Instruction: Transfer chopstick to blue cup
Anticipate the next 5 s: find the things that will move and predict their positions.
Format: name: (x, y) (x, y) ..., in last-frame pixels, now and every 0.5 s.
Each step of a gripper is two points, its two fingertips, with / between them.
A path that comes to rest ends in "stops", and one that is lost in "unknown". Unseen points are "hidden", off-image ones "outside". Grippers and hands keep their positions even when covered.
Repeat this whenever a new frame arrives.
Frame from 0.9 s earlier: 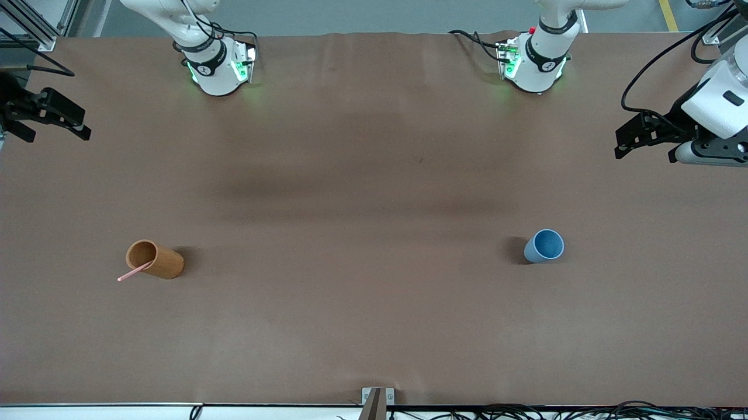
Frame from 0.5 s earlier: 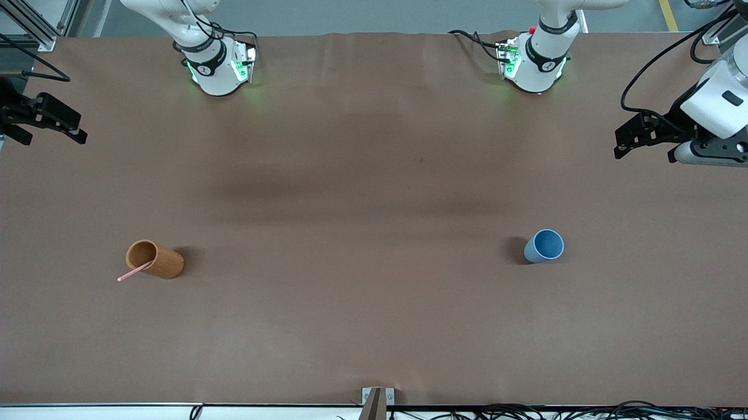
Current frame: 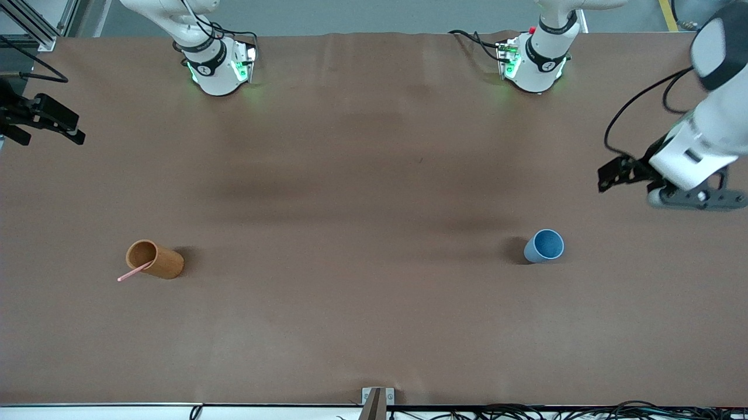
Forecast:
blue cup: (543, 246) (543, 246) (543, 246) (544, 248) (528, 250) (448, 231) (389, 219) (386, 222) (383, 225) stops
pink chopstick: (139, 270) (139, 270) (139, 270) (139, 270) (139, 270) (139, 270) (145, 267) (175, 256) (205, 244) (258, 235) (343, 229)
robot's left gripper: (602, 187)/(646, 190) (558, 236)/(594, 238) (542, 245)/(571, 246) (550, 247)/(557, 247) (553, 255)/(555, 255) (456, 225)/(457, 224) (393, 213)/(394, 212) (390, 222)/(392, 221) (388, 227)/(402, 221) (488, 214)/(530, 205) (593, 200)/(641, 202)
robot's right gripper: (31, 140)/(81, 140) (36, 160)/(83, 160) (74, 231)/(107, 232) (107, 267)/(130, 268) (115, 276)/(127, 277) (114, 279)/(124, 280) (114, 282)/(117, 282) (67, 272)/(72, 272) (122, 243)/(127, 242) (235, 232)/(239, 232) (328, 222)/(332, 221)

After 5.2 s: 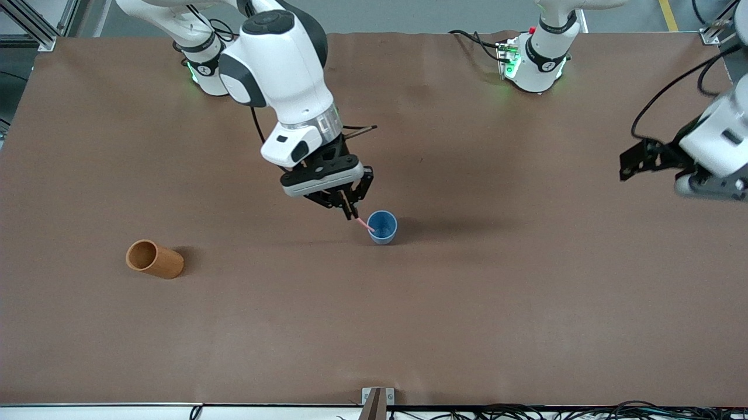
robot's left gripper: (622, 178)/(672, 183) (623, 159)/(675, 165) (623, 160)/(674, 165) (617, 161)/(667, 164) (616, 163)/(666, 166) (616, 164)/(665, 167) stops
robot's right gripper: (350, 218)/(354, 217) (369, 205)/(373, 203) (378, 215)/(383, 213) (368, 223)/(383, 217) (303, 228)/(338, 222) (155, 218)/(201, 219) (71, 165)/(122, 167) (45, 140)/(97, 140) (19, 147)/(72, 144) (23, 147)/(74, 147) (27, 148)/(78, 148)

